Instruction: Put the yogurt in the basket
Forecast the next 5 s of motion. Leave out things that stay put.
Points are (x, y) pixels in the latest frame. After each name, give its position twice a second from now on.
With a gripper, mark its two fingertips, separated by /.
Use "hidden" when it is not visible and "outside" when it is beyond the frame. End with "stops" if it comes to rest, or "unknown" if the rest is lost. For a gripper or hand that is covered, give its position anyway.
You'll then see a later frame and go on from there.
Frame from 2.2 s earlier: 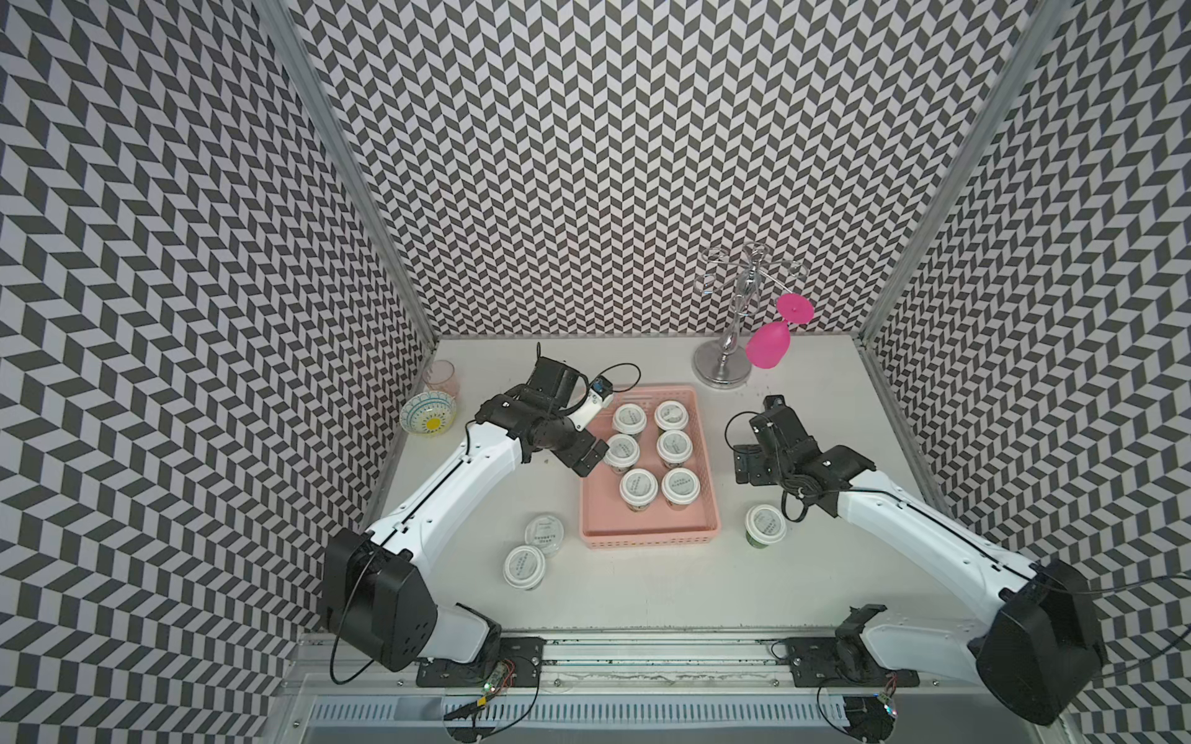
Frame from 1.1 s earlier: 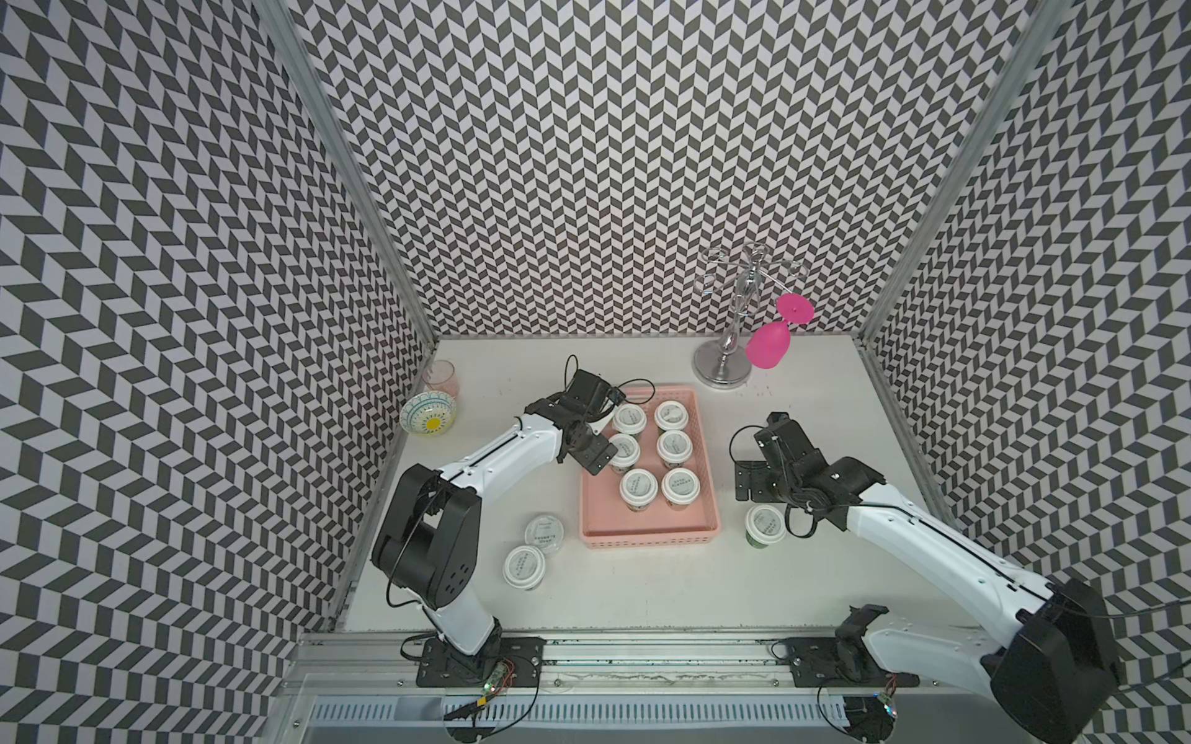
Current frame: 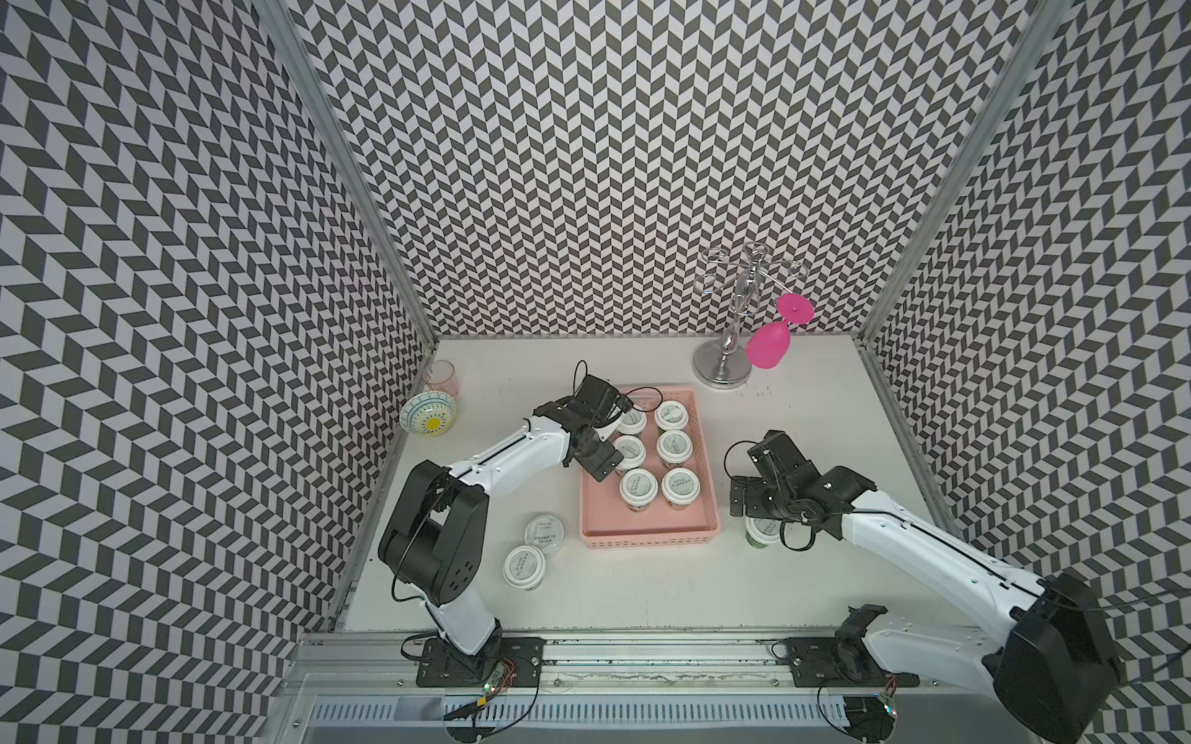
robot's left gripper: (576, 431)/(607, 463) (594, 440)/(610, 459) (595, 447)/(606, 472) (601, 451)/(610, 476) (606, 450)/(614, 473) (613, 458)/(619, 477) (612, 452)/(620, 477) (602, 419)/(620, 457) (578, 394)/(614, 426) (558, 391)/(597, 417) (553, 390)/(593, 414)
robot's right gripper: (732, 496)/(781, 500) (731, 496)/(780, 500) (730, 494)/(779, 498) (730, 494)/(779, 497) (730, 494)/(779, 497) (730, 494)/(779, 497) (730, 503)/(780, 509) (732, 511)/(782, 518) (734, 529)/(785, 536) stops

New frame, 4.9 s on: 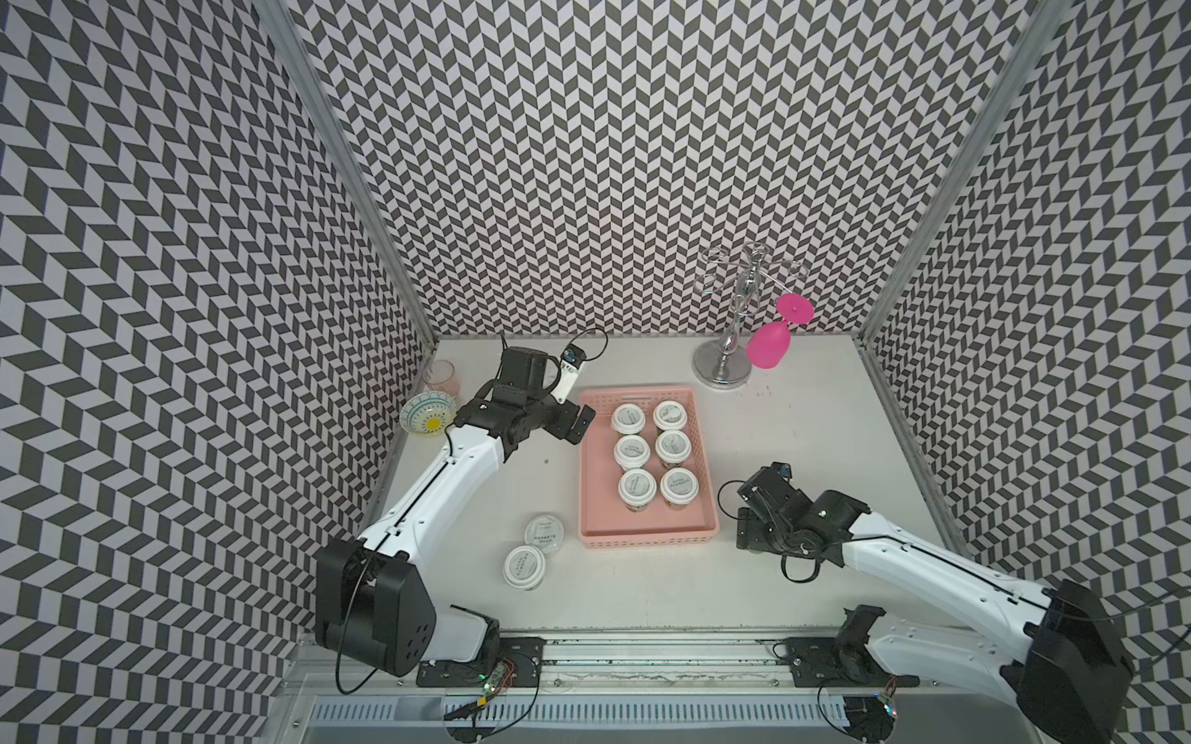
robot's right gripper: (741, 531)/(784, 537) (742, 531)/(782, 537) (743, 531)/(782, 537) (744, 517)/(784, 522) (734, 493)/(774, 493) (699, 505)/(737, 499) (676, 509)/(714, 500) (671, 511)/(707, 502) stops

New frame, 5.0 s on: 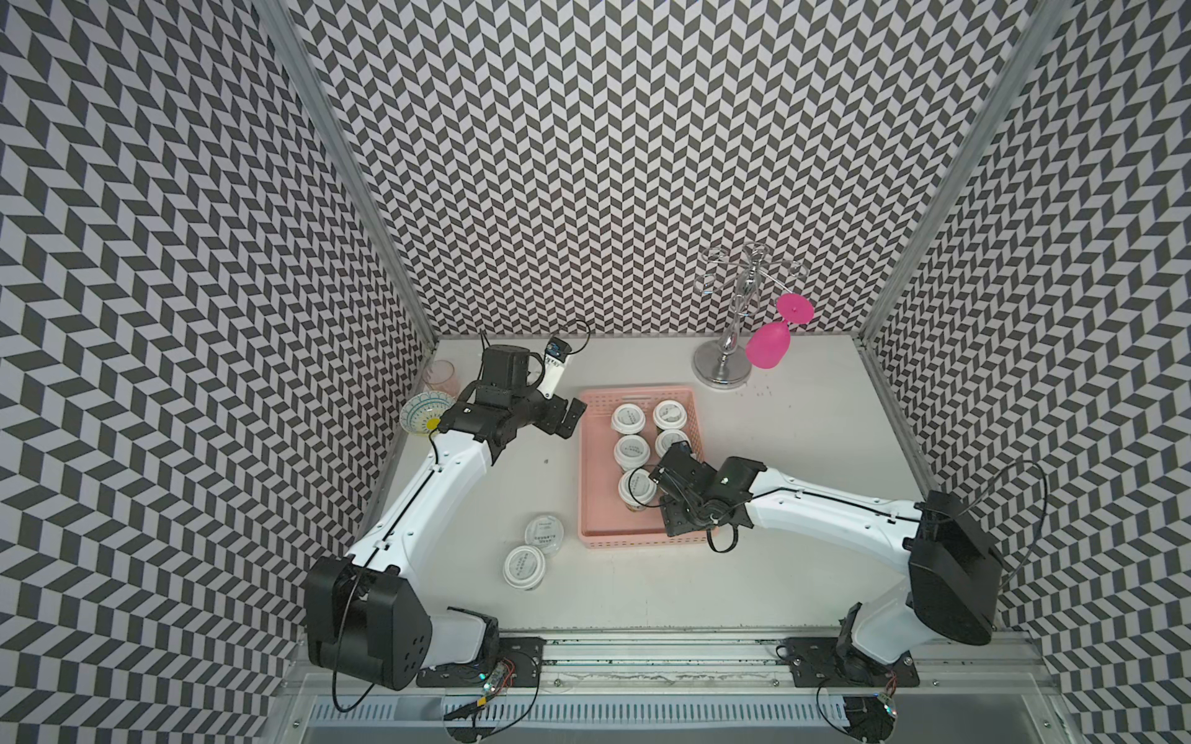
robot's left gripper: (542, 383)/(583, 406) (543, 384)/(584, 407) (543, 384)/(584, 406) (543, 384)/(584, 407) (543, 399)/(582, 427) (552, 435)/(580, 473) (553, 472)/(575, 515) (547, 497)/(566, 541) (544, 507)/(562, 550) (541, 515)/(559, 554) (543, 519)/(557, 551)
robot's right gripper: (669, 516)/(703, 507) (669, 522)/(704, 513) (665, 522)/(706, 511) (667, 514)/(711, 503) (678, 490)/(726, 477) (716, 462)/(766, 453) (738, 447)/(791, 438) stops

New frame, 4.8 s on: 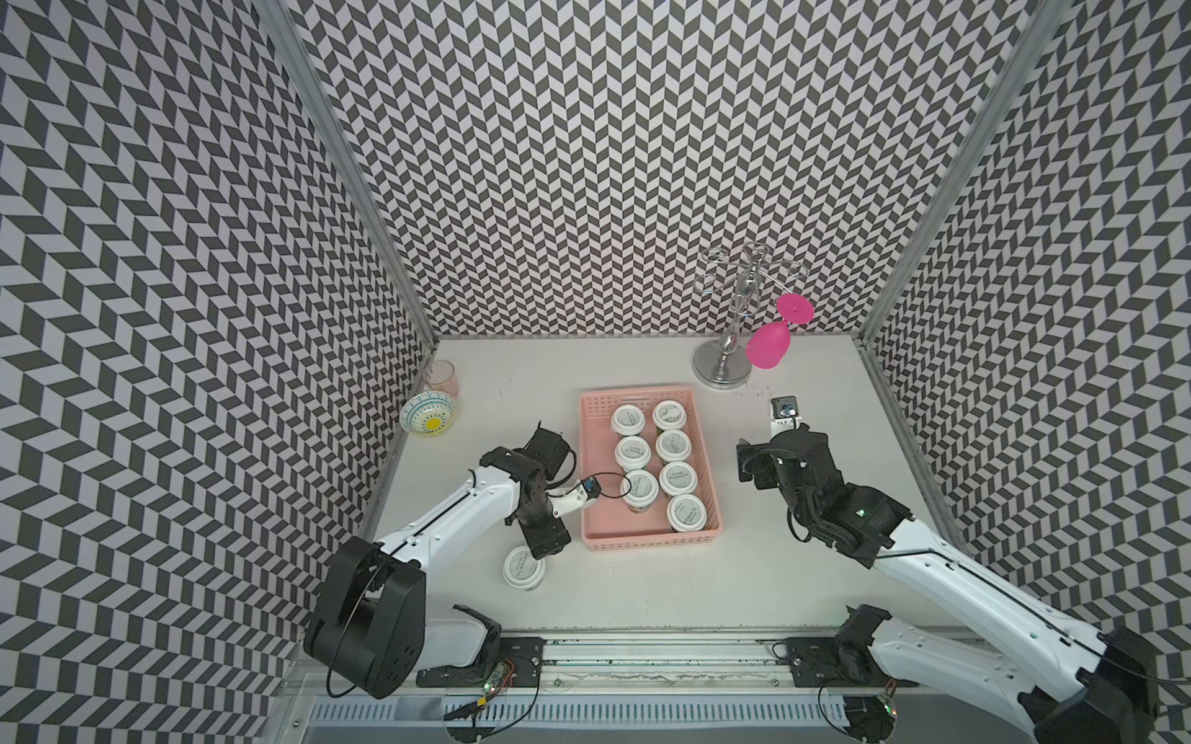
robot's left gripper: (542, 517)/(557, 552) (543, 519)/(557, 550) (537, 514)/(555, 554) (534, 514)/(550, 551) (535, 516)/(549, 549) (537, 506)/(551, 538) (540, 466)/(555, 500) (570, 450)/(583, 486) (593, 478)/(602, 514) stops

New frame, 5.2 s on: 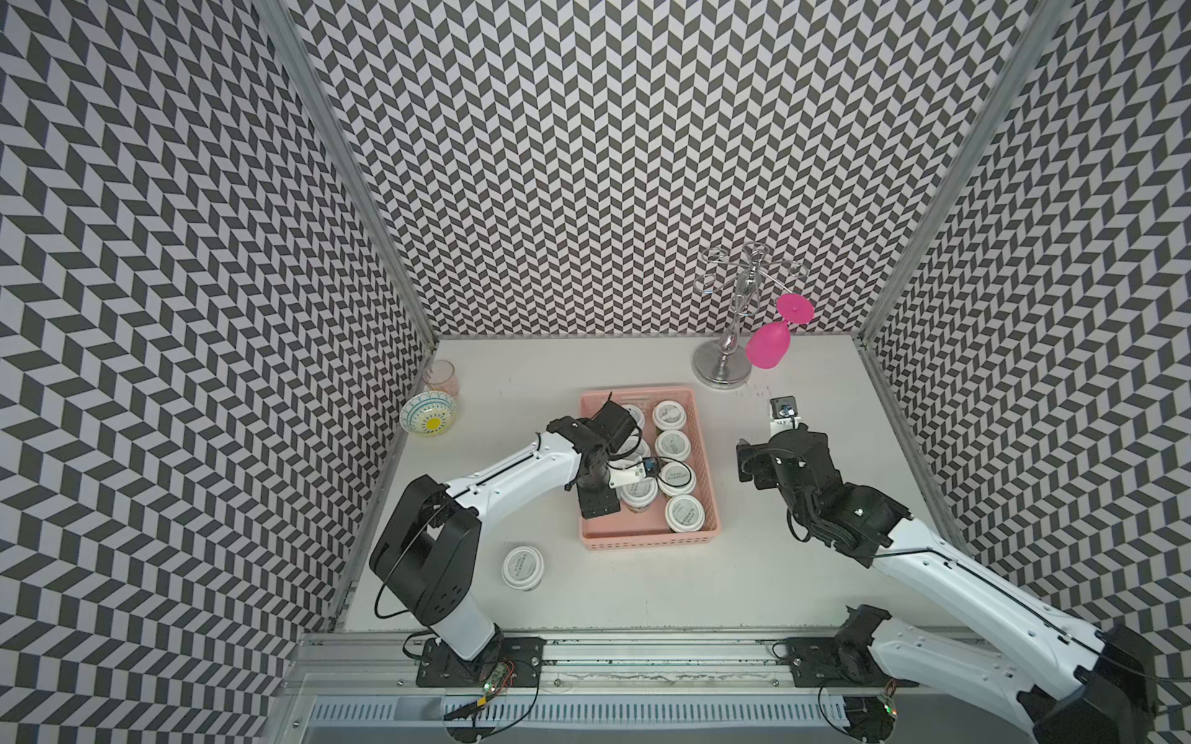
robot's left gripper: (598, 475)/(604, 511) (602, 472)/(609, 506) (598, 470)/(606, 505) (599, 468)/(606, 502) (603, 466)/(611, 500) (596, 469)/(606, 507) (598, 450)/(611, 496) (582, 463)/(596, 512) (550, 503)/(563, 555) (526, 528)/(539, 580) (524, 532)/(536, 583)

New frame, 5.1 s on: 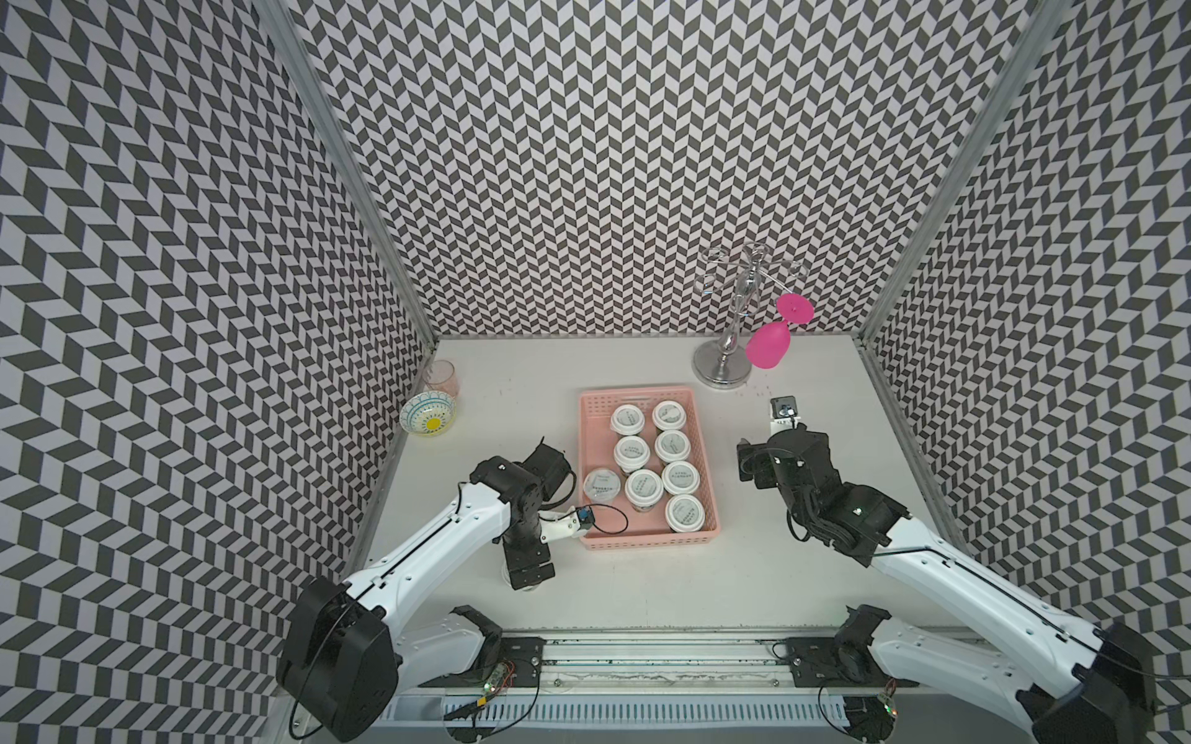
robot's left gripper: (524, 533)/(535, 583) (521, 537)/(534, 584) (519, 536)/(532, 579) (517, 539)/(528, 575) (524, 512)/(537, 549) (540, 469)/(551, 507) (577, 454)/(584, 495) (593, 471)/(600, 509) (599, 485)/(604, 522) (602, 491)/(608, 526) (604, 494)/(610, 529)

